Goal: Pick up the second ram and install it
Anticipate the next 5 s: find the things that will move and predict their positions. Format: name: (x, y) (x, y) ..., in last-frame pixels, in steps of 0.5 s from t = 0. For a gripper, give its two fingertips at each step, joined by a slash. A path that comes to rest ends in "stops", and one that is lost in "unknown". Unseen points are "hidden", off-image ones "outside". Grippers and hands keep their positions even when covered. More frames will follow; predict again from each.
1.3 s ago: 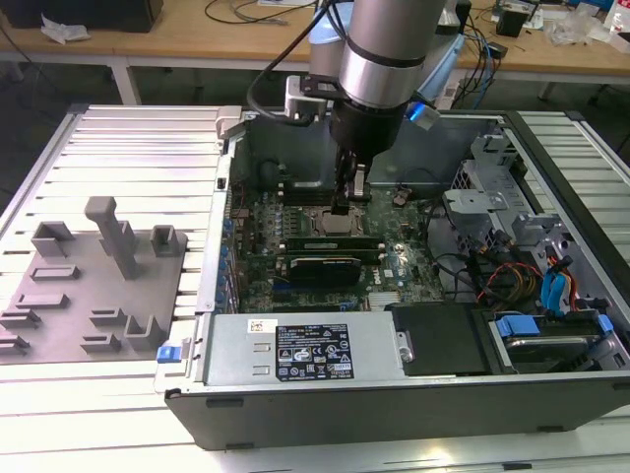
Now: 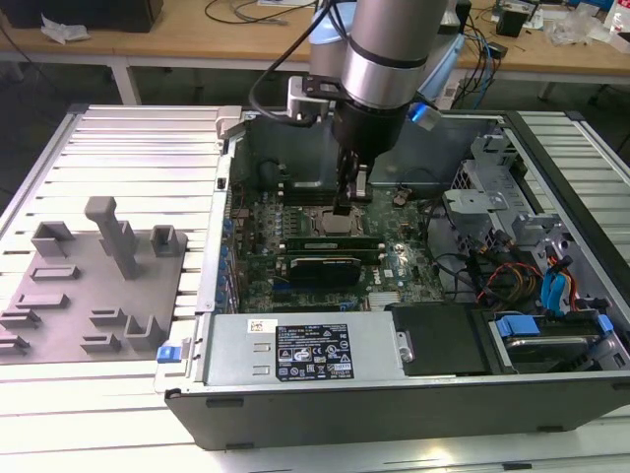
gripper: (332, 216)/(332, 216) (338, 217)/(338, 217) (351, 218)/(351, 219) (358, 220)/(358, 220) (363, 224)/(363, 224) (363, 229)/(364, 229) (363, 235)/(364, 235) (363, 238)/(363, 239) (363, 238)/(363, 239) (355, 238)/(355, 238) (336, 238)/(336, 238)

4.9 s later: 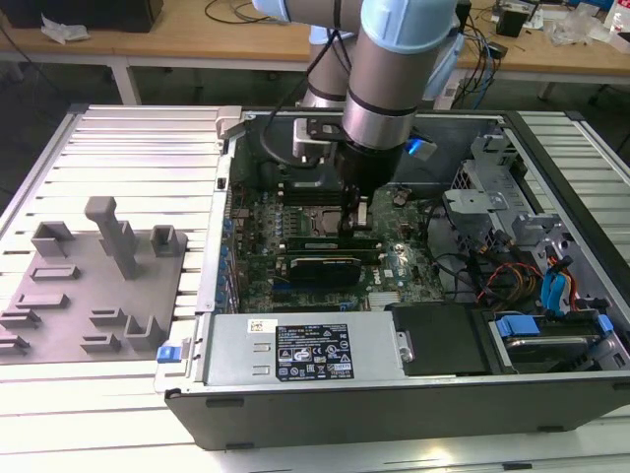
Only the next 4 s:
gripper: (339, 238)/(339, 238) (324, 238)/(324, 239) (311, 239)/(311, 240) (299, 241)/(299, 241) (299, 238)/(299, 238) (297, 239)/(297, 240) (296, 240)/(296, 240) (306, 240)/(306, 240) (324, 237)/(324, 237)

